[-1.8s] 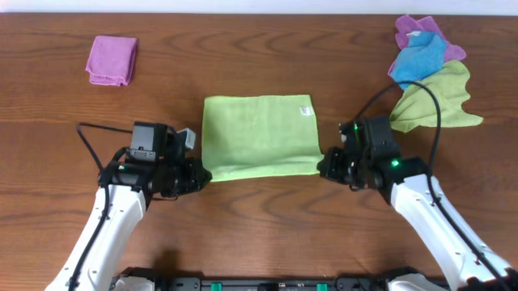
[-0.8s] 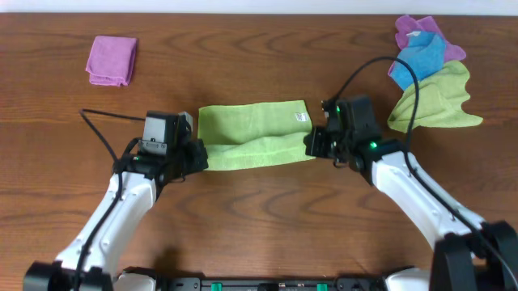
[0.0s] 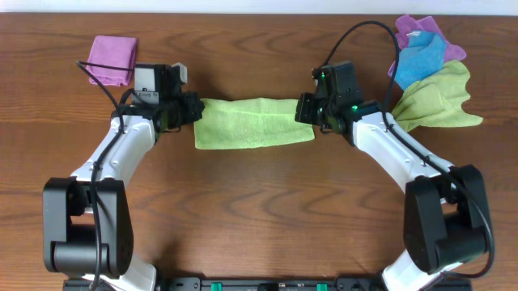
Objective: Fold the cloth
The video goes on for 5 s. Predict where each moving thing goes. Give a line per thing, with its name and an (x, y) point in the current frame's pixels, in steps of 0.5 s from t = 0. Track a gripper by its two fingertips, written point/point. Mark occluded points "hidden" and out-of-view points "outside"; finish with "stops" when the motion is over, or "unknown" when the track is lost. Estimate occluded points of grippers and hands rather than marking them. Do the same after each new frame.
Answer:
light green cloth: (254, 124) (254, 125) (255, 126) (255, 127) (255, 129) (254, 131) (253, 133) (251, 135) (261, 136) (317, 139) (297, 143)
robot's left gripper: (202, 107)/(202, 107) (191, 130)/(210, 124) (207, 123)/(208, 123) (210, 119)/(211, 119) (210, 122)/(210, 122) (212, 126)/(213, 126) (210, 133)/(210, 133) (210, 133)/(210, 133) (212, 134)/(213, 134) (197, 112)/(198, 112) (182, 140)/(183, 140)
robot's right gripper: (298, 108)/(298, 108) (294, 119)/(313, 124) (302, 106)/(302, 106) (298, 119)/(298, 119) (299, 137)/(299, 137) (299, 138)/(299, 138) (330, 115)/(358, 124) (294, 128)/(312, 136) (293, 142)/(293, 142) (352, 133)/(352, 133) (296, 144)/(296, 144)

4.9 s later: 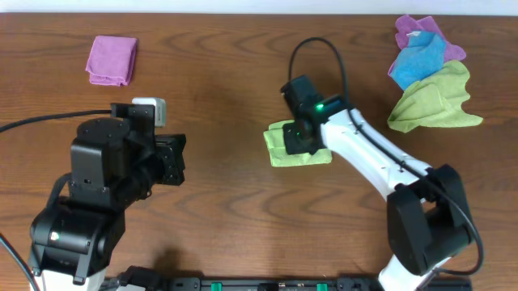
light green cloth: (297, 143) (296, 143) (295, 142) (295, 142) (293, 142) (288, 144) (268, 139) (200, 97) (132, 55) (96, 43) (98, 49)
robot's left gripper: (182, 138)/(183, 138) (182, 141)/(183, 141) (189, 140)/(220, 140) (244, 151)/(271, 147) (256, 160)/(281, 153) (265, 158)/(289, 149) (273, 159)/(274, 158) (169, 44)/(169, 43) (116, 45)/(116, 45) (102, 43)/(102, 43) (109, 51)/(109, 51)
robot's right gripper: (300, 143)/(300, 143) (260, 143)/(274, 141) (296, 140)/(296, 140) (337, 131)/(337, 131) (331, 136)/(331, 136) (303, 141)/(303, 141) (324, 145)/(324, 145) (333, 139)/(333, 139) (324, 149)/(324, 149) (315, 155)/(315, 155) (315, 155)/(315, 155)

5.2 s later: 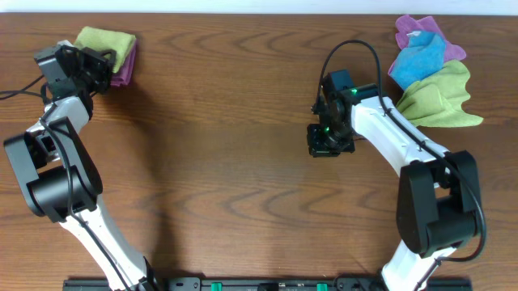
robot's left gripper: (113, 52)/(113, 52) (116, 77)/(117, 48) (117, 102)/(116, 71) (80, 117)/(102, 86) (104, 179)/(150, 168) (114, 209)/(157, 194) (104, 184)/(157, 185) (143, 181)/(185, 188) (153, 182)/(191, 188) stops
robot's right gripper: (315, 154)/(315, 154) (315, 155)/(315, 155) (314, 156)/(314, 156) (324, 148)/(336, 147) (354, 183)/(401, 175) (356, 188)/(404, 180) stops

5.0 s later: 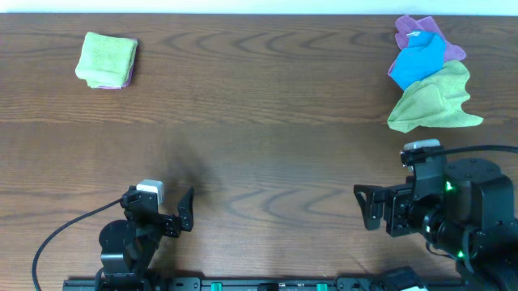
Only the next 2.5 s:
robot's right gripper: (356, 188)/(404, 180) (371, 197)/(418, 196) (358, 202)/(399, 203) stops

